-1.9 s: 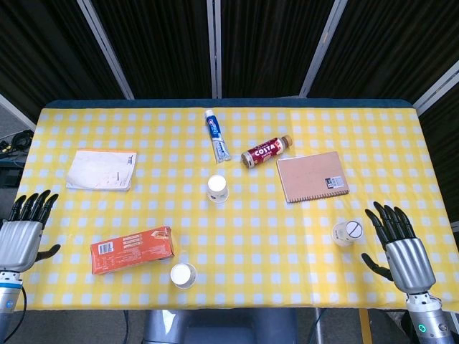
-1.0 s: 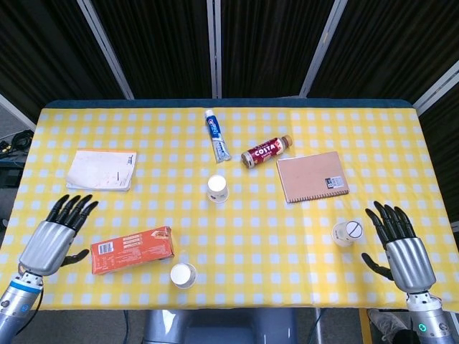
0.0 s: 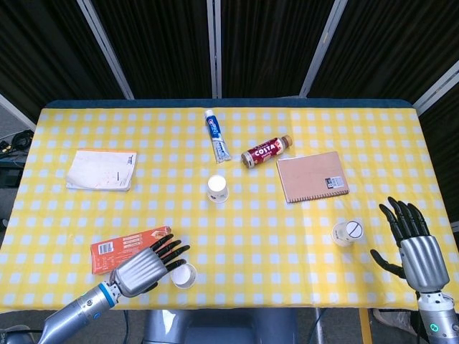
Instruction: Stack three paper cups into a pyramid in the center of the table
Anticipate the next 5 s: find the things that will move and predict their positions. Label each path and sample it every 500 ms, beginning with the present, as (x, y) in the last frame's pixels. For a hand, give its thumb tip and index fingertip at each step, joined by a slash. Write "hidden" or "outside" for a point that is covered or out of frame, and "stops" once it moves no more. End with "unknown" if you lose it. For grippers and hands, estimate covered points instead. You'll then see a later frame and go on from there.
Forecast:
plain white paper cup: (184, 275) (184, 275) (184, 264) (176, 224) (177, 187) (193, 182) (195, 187) stops
left robot hand: (157, 284)/(186, 262) (169, 284)/(194, 265) (171, 269)/(189, 254) (163, 231)/(179, 212) (167, 193)/(179, 174) (185, 188)/(196, 169) (186, 193)/(202, 162) (165, 201)/(180, 164) (118, 226)/(126, 185) (90, 235)/(94, 192) (89, 236)/(92, 193)
right robot hand: (371, 250)/(379, 204) (372, 250)/(382, 204) (372, 250)/(382, 204) (373, 249)/(383, 202) (374, 247)/(384, 200) (379, 244)/(392, 198) (379, 246)/(392, 199) (374, 249)/(383, 203) (366, 252)/(370, 207) (356, 252)/(354, 214) (352, 246)/(350, 214)

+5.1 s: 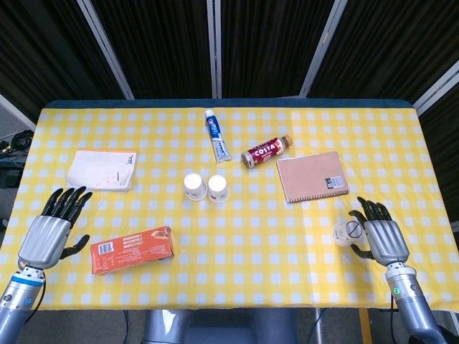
white paper cup with black line: (346, 233) (346, 233) (343, 231) (318, 218) (278, 196) (234, 178) (209, 178) (202, 178) (199, 175) stops
left robot hand: (88, 236)/(92, 193) (88, 235)/(92, 192) (87, 234)/(90, 191) (83, 232)/(85, 188) (80, 229)/(80, 185) (81, 226)/(81, 182) (81, 224)/(81, 181) (81, 225)/(81, 181) (81, 226)/(81, 182) (78, 225)/(78, 181) (74, 227)/(73, 183)
right robot hand: (351, 245)/(349, 214) (356, 242)/(354, 216) (352, 239)/(351, 217) (329, 227)/(327, 204) (288, 204)/(284, 182) (245, 185)/(240, 162) (218, 184)/(212, 161) (212, 184)/(205, 161) (213, 186)/(203, 157) (230, 188)/(219, 153) (294, 195)/(291, 154)

